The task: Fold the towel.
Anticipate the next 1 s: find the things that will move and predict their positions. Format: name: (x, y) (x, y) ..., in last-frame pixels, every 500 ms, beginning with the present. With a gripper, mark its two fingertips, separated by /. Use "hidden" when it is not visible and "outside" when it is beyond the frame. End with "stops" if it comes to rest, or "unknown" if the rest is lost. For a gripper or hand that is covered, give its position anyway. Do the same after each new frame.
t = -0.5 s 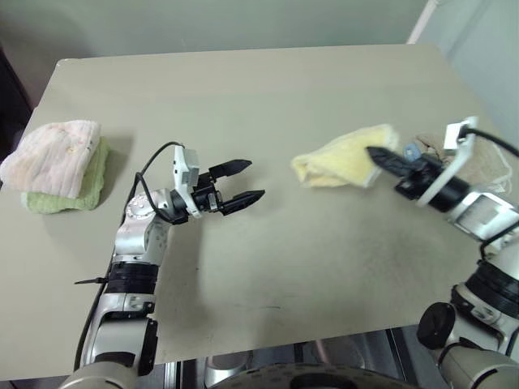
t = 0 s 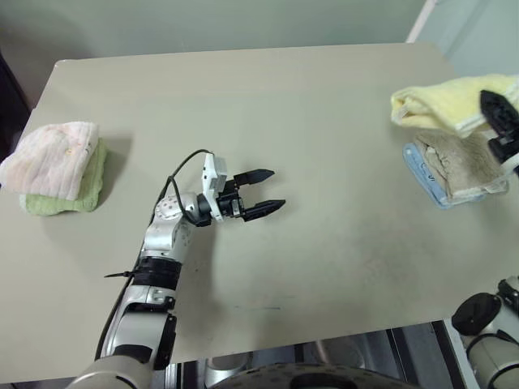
yellow towel: (460, 104) (477, 142) (481, 147)
right gripper: (482, 91)/(483, 98) (495, 148)/(493, 155) (499, 162)/(496, 170)

